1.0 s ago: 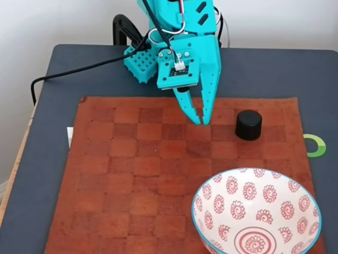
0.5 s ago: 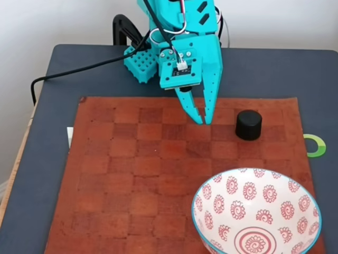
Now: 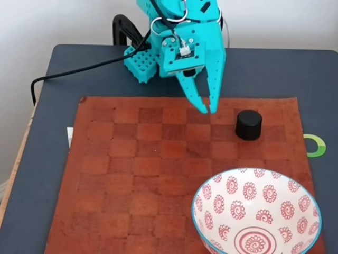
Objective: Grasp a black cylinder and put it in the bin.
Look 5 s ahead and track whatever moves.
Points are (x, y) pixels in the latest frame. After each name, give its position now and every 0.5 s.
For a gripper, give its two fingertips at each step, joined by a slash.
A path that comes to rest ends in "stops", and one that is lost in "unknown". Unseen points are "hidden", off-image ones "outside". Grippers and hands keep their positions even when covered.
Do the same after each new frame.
black cylinder: (249, 125) (249, 125) (249, 125) (249, 125) (249, 125) (249, 125) (248, 122) (247, 117) (247, 113) (245, 115) (243, 117)
gripper: (212, 111)/(212, 111) (213, 86)/(213, 86) (223, 71)/(223, 71) (250, 83)/(244, 84) (276, 99)/(247, 105) (275, 116)/(246, 120) (266, 122)/(238, 125) (262, 123)/(244, 125) (259, 112)/(243, 112) (265, 92)/(246, 94) (260, 92)/(240, 95)

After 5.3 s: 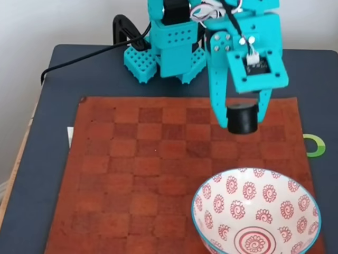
black cylinder: (242, 119) (258, 168) (254, 221) (255, 238) stops
gripper: (260, 121)/(240, 124) (276, 165)/(255, 168) (284, 202)/(259, 206) (278, 185)/(268, 187) (267, 145)/(267, 145) (270, 94)/(270, 94) (242, 56)/(242, 56) (220, 83)/(220, 83) (213, 96)/(212, 96) (213, 102)/(212, 102) (214, 116)/(214, 116)

